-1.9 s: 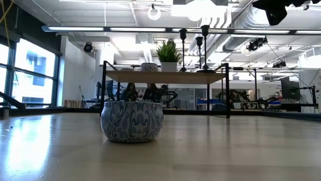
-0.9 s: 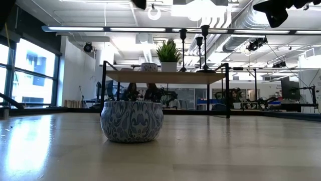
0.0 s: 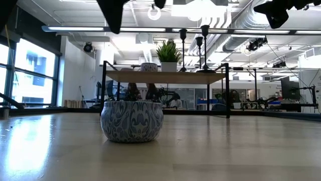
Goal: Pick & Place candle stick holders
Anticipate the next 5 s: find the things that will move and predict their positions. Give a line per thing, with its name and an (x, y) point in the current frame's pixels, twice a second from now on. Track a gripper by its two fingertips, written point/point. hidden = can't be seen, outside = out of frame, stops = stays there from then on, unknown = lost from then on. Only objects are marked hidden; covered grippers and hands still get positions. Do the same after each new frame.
blue and white patterned candle holder: (132, 122) (132, 122) (132, 122) (132, 122) (132, 122) (132, 122) (135, 122) (140, 123) (141, 121) (129, 53) (144, 19)
robot's left gripper: (114, 35)/(155, 10) (112, 76)/(159, 67) (125, 98)/(180, 94) (114, 96)/(161, 97) (120, 97)/(168, 96) (122, 98)/(169, 98) (122, 118)/(172, 121) (116, 136)/(164, 147) (119, 141)/(154, 151) (118, 79)/(147, 74) (133, 28)/(159, 16)
robot's right gripper: outside/(254, 9) outside/(254, 10) outside/(254, 10) outside/(255, 12) outside/(255, 12) outside/(255, 12) outside/(255, 12) outside/(255, 12) (263, 3)/(255, 15) outside/(257, 10) outside

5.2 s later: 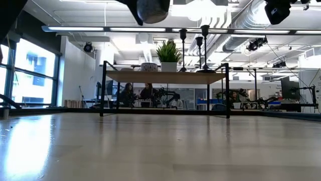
blue and white patterned candle holder: (153, 10) (148, 27) (141, 35) (117, 45) (122, 53) (126, 60) (126, 64) (126, 66) (126, 66) (128, 66) (128, 66)
robot's left gripper: (141, 25)/(163, 13) (142, 34)/(156, 28) (137, 43)/(149, 37) (110, 51)/(122, 48) (119, 54)/(131, 50) (120, 67)/(132, 64) (120, 68)/(131, 65) (122, 69)/(135, 66) (118, 68)/(131, 65) (124, 50)/(137, 46) (149, 14)/outside
robot's right gripper: outside outside outside/(260, 6) outside/(258, 9) outside/(257, 11) (262, 1)/(257, 12) (262, 3)/(257, 12) (262, 3)/(257, 12) (261, 4)/(257, 12) (262, 2)/(257, 11) outside

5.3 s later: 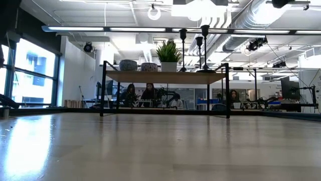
robot's left gripper: outside outside outside outside outside outside (66, 22)/(66, 22) (62, 34)/(62, 34) (76, 40)/(76, 40) stops
robot's right gripper: outside outside outside outside outside outside (259, 16)/(259, 16) (254, 35)/(254, 35) (253, 39)/(253, 39) (265, 42)/(265, 42) (270, 47)/(270, 47)

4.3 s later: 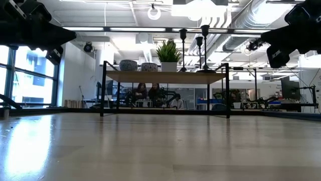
robot's right gripper: (260, 38)/(260, 38) (268, 42)/(268, 42) (271, 38)/(271, 38) (266, 27)/(266, 27) (275, 6)/(275, 6) (278, 17)/(278, 17) (273, 32)/(273, 32) stops

